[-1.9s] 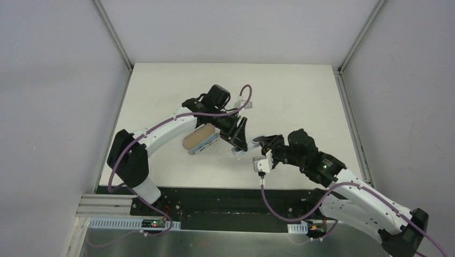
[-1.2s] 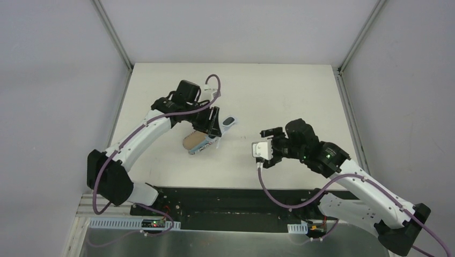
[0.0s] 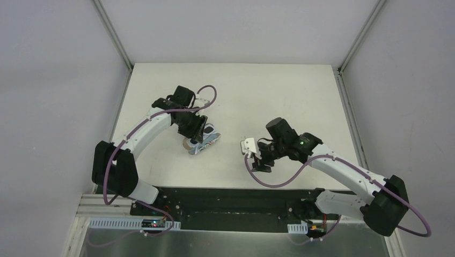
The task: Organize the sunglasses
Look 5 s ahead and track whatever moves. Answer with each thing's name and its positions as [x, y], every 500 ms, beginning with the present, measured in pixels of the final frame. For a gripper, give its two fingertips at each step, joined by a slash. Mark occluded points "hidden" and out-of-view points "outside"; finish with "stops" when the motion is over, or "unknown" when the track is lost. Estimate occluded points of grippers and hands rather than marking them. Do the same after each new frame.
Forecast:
white-framed sunglasses: [201, 136] [201, 139] [203, 143] [204, 144] [207, 145] stops
robot's left gripper: [195, 138]/[203, 141] [195, 142]/[202, 146] [197, 145]/[204, 149] [198, 146]/[205, 150] [200, 146]/[206, 151] [201, 147]/[208, 153] stops
robot's right gripper: [251, 170]/[249, 157] [252, 172]/[250, 159] [254, 174]/[251, 161] [253, 174]/[250, 161] [251, 173]/[249, 161] [245, 161]/[243, 148] [237, 146]/[235, 141] [227, 152]/[225, 148] [224, 147]/[222, 144] [222, 145]/[220, 141] [221, 144]/[221, 143]

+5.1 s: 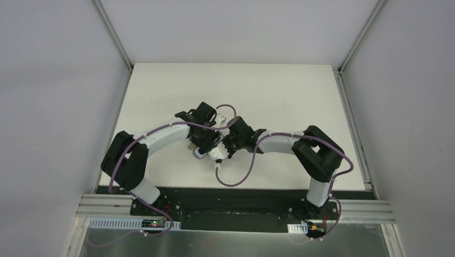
flag-print glasses case: [207, 143] [207, 143] [207, 143] [207, 143] [208, 143] [209, 143] [210, 144] [217, 143] [227, 141] [233, 141] [235, 141]
robot's left gripper: [202, 146]/[210, 152] [203, 135]/[212, 142] [200, 121]/[212, 127] [199, 131]/[209, 136] [203, 134]/[207, 136] [205, 136]/[207, 137] [217, 144]/[218, 145] [223, 147]/[224, 147] [230, 149]/[231, 150] [222, 143]/[229, 147] [212, 134]/[223, 139]
robot's right gripper: [221, 144]/[220, 143] [222, 145]/[221, 143] [222, 145]/[221, 144] [222, 145]/[221, 144] [222, 146]/[221, 145] [222, 144]/[221, 143] [223, 144]/[222, 143] [232, 152]/[230, 148] [237, 144]/[238, 137] [240, 144]/[240, 137] [242, 145]/[242, 138]

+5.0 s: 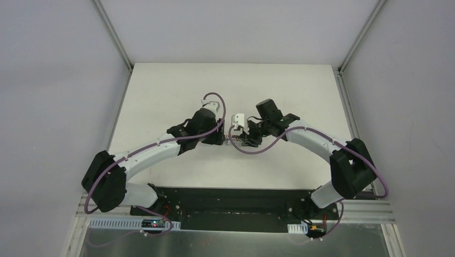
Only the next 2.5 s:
robot's left gripper: [211, 135]/[222, 139] [203, 128]/[216, 130] [198, 132]/[211, 133] [194, 132]/[208, 133] [189, 131]/[205, 133] [171, 116]/[194, 118]
robot's right gripper: [242, 144]/[242, 138] [241, 142]/[241, 131] [241, 149]/[241, 142] [243, 146]/[244, 136] [243, 143]/[249, 123] [273, 112]/[291, 104]

